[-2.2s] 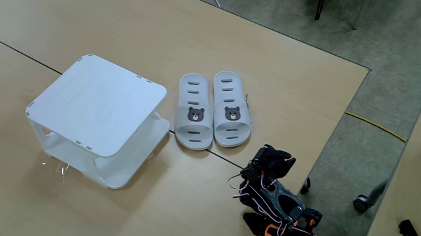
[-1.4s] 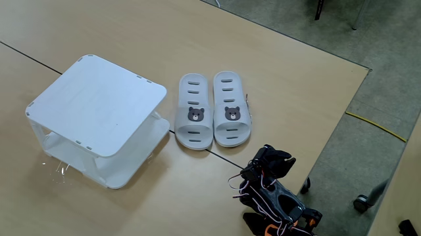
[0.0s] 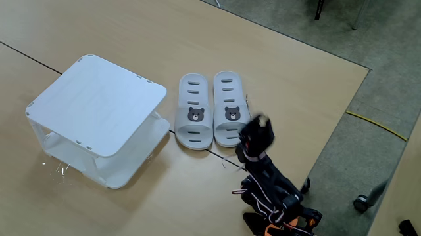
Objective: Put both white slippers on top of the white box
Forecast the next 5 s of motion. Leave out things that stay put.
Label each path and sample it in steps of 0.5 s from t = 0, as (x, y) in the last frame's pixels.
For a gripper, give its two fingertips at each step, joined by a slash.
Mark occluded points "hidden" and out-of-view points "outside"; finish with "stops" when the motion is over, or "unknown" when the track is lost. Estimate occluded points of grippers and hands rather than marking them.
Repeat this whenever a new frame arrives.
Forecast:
white bear slipper: (194, 112) (194, 112) (194, 112) (194, 112) (194, 112) (194, 111) (193, 110) (194, 93) (194, 72) (195, 50) (163, 52)
black robot gripper: (260, 115)/(268, 119) (215, 90)/(215, 94) (201, 117)/(202, 120) (201, 136)/(202, 140) (197, 130)/(196, 140) (194, 119)/(193, 134) (191, 108)/(192, 127) (194, 89)/(194, 105) (197, 67)/(196, 81) (201, 46)/(199, 56) (175, 50)/(176, 61)

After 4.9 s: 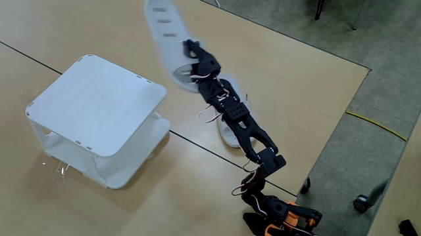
white bear slipper: (175, 42) (116, 94) (95, 106) (82, 109) (84, 109) (86, 117) stops
black robot gripper: (185, 42)/(185, 52) (135, 83)/(140, 96) (111, 94)/(119, 107) (94, 97)/(104, 110) (94, 95)/(103, 111) (94, 101)/(104, 119) (102, 104)/(108, 121) (130, 100)/(131, 112) (182, 95)/(181, 103) (218, 110)/(218, 115) (226, 120)/(226, 126)

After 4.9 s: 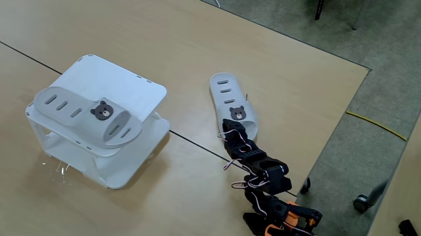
white bear slipper: (233, 109) (233, 109) (233, 109) (233, 109) (233, 109) (233, 109) (231, 85) (212, 50) (171, 43) (133, 61) (117, 77)
black robot gripper: (224, 119)/(224, 125) (237, 122)/(237, 130) (237, 116)/(237, 130) (237, 113)/(236, 128) (236, 104)/(234, 121) (237, 102)/(235, 117) (237, 77)/(235, 89) (222, 44)/(219, 55) (184, 35)/(184, 47) (146, 51)/(149, 65) (130, 65)/(135, 79)

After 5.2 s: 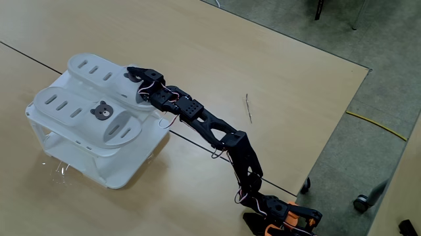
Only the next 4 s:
black robot gripper: (127, 68)/(132, 82) (126, 70)/(132, 86) (127, 71)/(133, 90) (137, 72)/(140, 91) (166, 68)/(164, 80) (220, 82)/(220, 85) (267, 124)/(273, 127) (282, 144)/(287, 147) (291, 155)/(295, 159)

